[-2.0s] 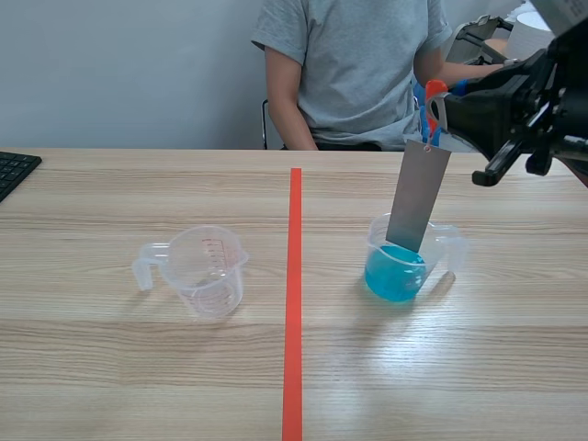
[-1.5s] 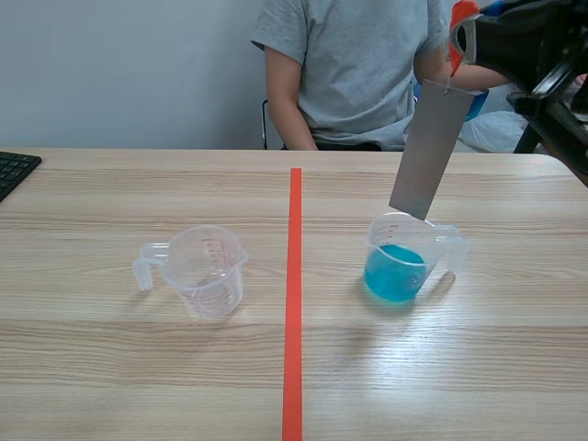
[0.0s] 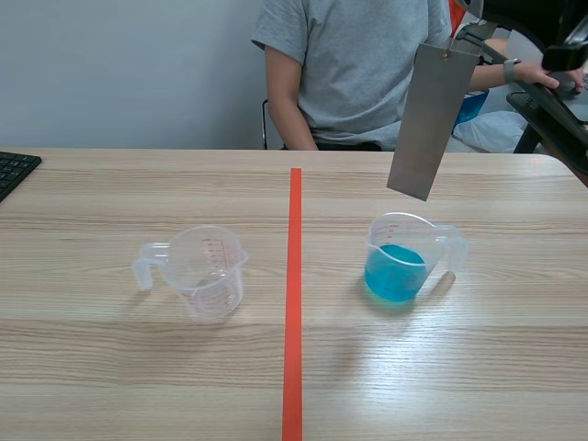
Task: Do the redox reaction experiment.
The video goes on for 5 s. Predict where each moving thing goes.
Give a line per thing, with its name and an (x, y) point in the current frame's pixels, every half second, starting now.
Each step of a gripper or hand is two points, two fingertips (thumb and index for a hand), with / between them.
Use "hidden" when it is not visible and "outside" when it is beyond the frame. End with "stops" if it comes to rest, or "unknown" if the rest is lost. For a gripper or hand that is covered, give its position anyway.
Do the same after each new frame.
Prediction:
robot's left gripper: outside (64, 237)/(64, 237) (215, 212)/(215, 212) (297, 201)/(297, 201) (347, 170)/(347, 170) (365, 174)/(365, 174) (366, 175)/(366, 175) (366, 175)/(366, 175) (366, 175)/(366, 175) (247, 181)/(247, 181) (35, 263)/(35, 263)

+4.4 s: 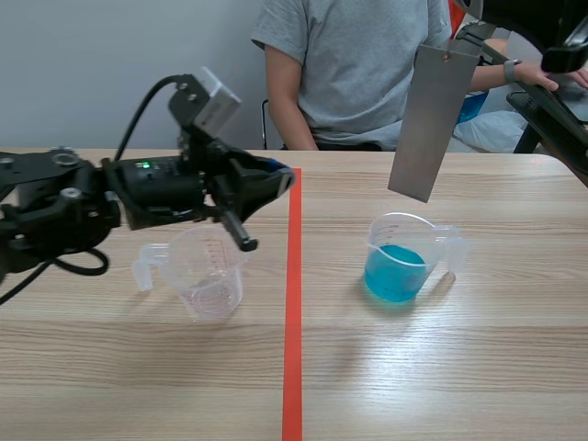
metal strip with red tab: (434, 116) (434, 115) (385, 102) (300, 87) (200, 109) (156, 136) (160, 160) (181, 191) (203, 224) (197, 246) (183, 264)
hand on the right: (557, 88)/(586, 86) (554, 81)/(572, 90) (555, 85)/(582, 87) (553, 83)/(577, 86) (552, 85)/(578, 87) outside outside outside (557, 86)/(581, 85) stops
robot's left gripper: (286, 172)/(286, 172) (66, 234)/(66, 234) outside outside outside stops
robot's right gripper: outside outside outside outside outside (99, 4)/(102, 2) (112, 47)/(114, 45) (144, 97)/(146, 96) (182, 158)/(184, 156) (168, 189)/(179, 175) (71, 234)/(136, 163)

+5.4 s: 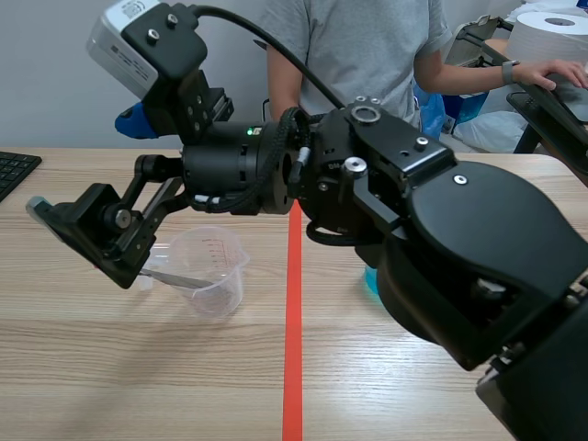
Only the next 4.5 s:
robot's left gripper: outside outside outside outside outside/(3, 342) outside/(33, 217) outside/(33, 216) outside/(33, 220) outside/(33, 217) outside/(32, 212)
robot's right gripper: (41, 207)/(118, 130) (195, 185)/(274, 113) (334, 251)/(417, 170) (395, 268)/(487, 182) (400, 264)/(491, 178) stops

